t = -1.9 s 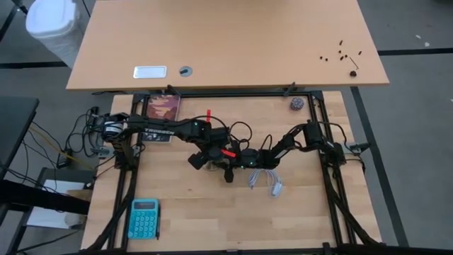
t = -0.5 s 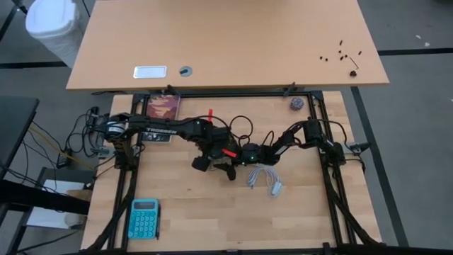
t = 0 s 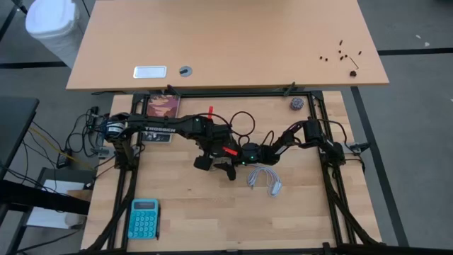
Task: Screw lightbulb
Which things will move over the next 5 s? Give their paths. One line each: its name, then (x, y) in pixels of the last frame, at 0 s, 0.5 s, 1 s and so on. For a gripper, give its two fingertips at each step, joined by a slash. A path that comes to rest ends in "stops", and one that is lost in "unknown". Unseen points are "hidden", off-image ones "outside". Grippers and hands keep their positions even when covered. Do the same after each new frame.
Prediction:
white light bulb: hidden hidden hidden (211, 151) (223, 151) (240, 143) (253, 134) (246, 130) (241, 127) (242, 127) (249, 129)
robot's left gripper: (216, 146)/(211, 161) (219, 143)/(214, 160) (224, 132)/(223, 150) (212, 136)/(215, 155) (188, 141)/(193, 155) (183, 154)/(188, 166) (189, 148)/(197, 156) (191, 138)/(201, 144) (193, 141)/(202, 145) (193, 141)/(202, 146) (195, 144)/(204, 150)
robot's right gripper: (214, 165)/(215, 156) (214, 165)/(215, 156) (219, 162)/(219, 153) (228, 159)/(229, 150) (228, 150)/(230, 140) (248, 135)/(253, 127) (259, 129)/(260, 119) (245, 124)/(245, 115) (236, 124)/(236, 115) (251, 129)/(251, 122) (259, 128)/(258, 121)

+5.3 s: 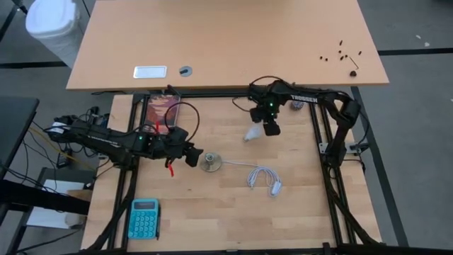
white light bulb: (254, 132) (257, 138) (257, 142) (256, 145) (254, 147) (252, 146) (251, 145) (255, 143) (248, 134) (239, 137) (234, 139)
robot's left gripper: (195, 145)/(204, 151) (195, 146)/(203, 153) (196, 150)/(204, 157) (197, 151)/(204, 158) (197, 150)/(205, 157) (197, 150)/(205, 157) (198, 150)/(205, 157) (188, 160)/(195, 168) (193, 164)/(199, 173) (200, 157)/(204, 169) (207, 156)/(212, 167)
robot's right gripper: (266, 131)/(264, 124) (270, 145)/(268, 138) (266, 141)/(266, 132) (260, 147)/(258, 134) (254, 154)/(252, 141) (247, 155)/(246, 142) (246, 152)/(246, 143) (249, 151)/(248, 142) (242, 143)/(241, 133) (231, 148)/(229, 137) (226, 149)/(225, 138)

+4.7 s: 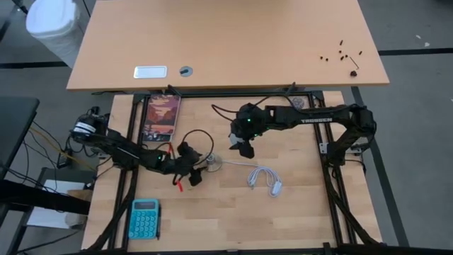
white light bulb: (236, 138) (233, 139) (230, 140) (233, 141) (235, 142) (234, 144) (231, 147) (225, 152) (223, 154) (224, 153) (227, 150)
round metal lamp socket base: (212, 161) (216, 161) (219, 161) (221, 160) (223, 160) stops
robot's left gripper: (203, 156)/(207, 167) (211, 156)/(217, 167) (228, 152)/(232, 161) (234, 149)/(238, 157) (232, 151)/(236, 160) (227, 148)/(233, 160) (213, 161)/(217, 174) (208, 159)/(214, 170) (209, 158)/(216, 168) (216, 161)/(223, 170) (218, 158)/(225, 167)
robot's right gripper: (229, 148)/(229, 137) (224, 150)/(222, 139) (224, 151)/(223, 140) (231, 152)/(230, 142) (232, 152)/(230, 142) (232, 154)/(230, 144) (225, 158)/(222, 147) (219, 161)/(216, 150) (219, 160)/(216, 149) (221, 163)/(218, 150) (222, 158)/(218, 145)

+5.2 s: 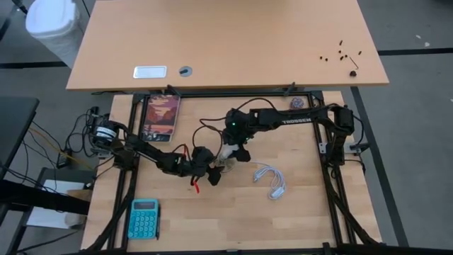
white light bulb: (229, 149) (260, 138) (265, 142) (264, 138) (265, 139) (266, 140) (266, 140) (264, 141) (260, 139) (255, 139) (254, 139)
robot's left gripper: (218, 158)/(225, 167) (218, 160)/(225, 169) (218, 161)/(225, 169) (219, 162)/(226, 170) (219, 164)/(226, 172) (219, 165)/(226, 172) (220, 167)/(226, 174) (220, 166)/(226, 174) (220, 168)/(226, 177) (221, 157)/(226, 167) (225, 148)/(228, 155)
robot's right gripper: (228, 158)/(224, 145) (236, 147)/(235, 136) (260, 143)/(259, 135) (259, 140)/(257, 128) (261, 147)/(259, 136) (262, 147)/(261, 137) (260, 146)/(260, 135) (260, 147)/(260, 138) (257, 145)/(256, 136) (251, 147)/(249, 137) (252, 147)/(251, 137)

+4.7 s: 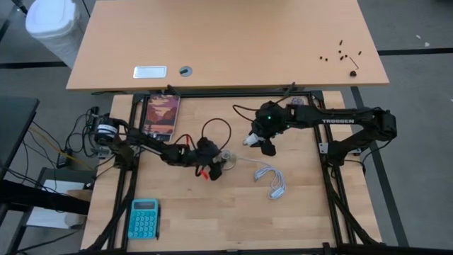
white light bulb: (253, 139) (254, 140) (255, 138) (259, 135) (261, 131) (257, 134) (255, 136) stops
round metal lamp socket base: (226, 159) (231, 152) (244, 148) (253, 144) (254, 143) (253, 143) stops
coiled white power cord with switch: (270, 180) (271, 180) (276, 180) stops
robot's left gripper: (222, 152)/(227, 161) (226, 149)/(228, 153) (242, 147)/(243, 149) (252, 141)/(253, 143) (250, 133)/(251, 135) (248, 133)/(249, 135) (246, 136)/(247, 137) (246, 136)/(247, 137) (246, 142)/(247, 144) stops
robot's right gripper: (251, 146)/(249, 135) (252, 147)/(251, 136) (253, 147)/(252, 136) (258, 141)/(258, 130) (260, 135)/(260, 125) (257, 141)/(256, 130) (253, 138)/(252, 128) (251, 142)/(251, 131) (251, 144)/(249, 132) (253, 146)/(249, 135) (252, 147)/(248, 137)

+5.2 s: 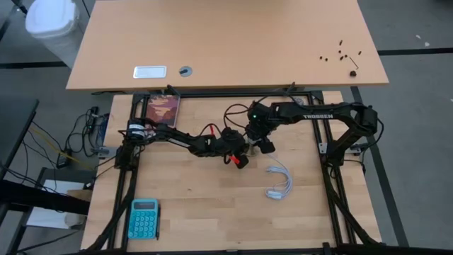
robot's left gripper: (248, 143)/(249, 145) (249, 142)/(250, 144) (251, 147)/(252, 150) (251, 141)/(256, 151) (256, 140)/(261, 151) stops
robot's right gripper: (252, 148)/(248, 138) (254, 149)/(250, 138) (256, 147)/(252, 137) (255, 146)/(253, 137) (255, 146)/(253, 136) (255, 146)/(253, 136) (254, 145)/(255, 136) (254, 149)/(259, 141) (260, 147)/(262, 138) (266, 140)/(265, 129) (258, 141)/(253, 126)

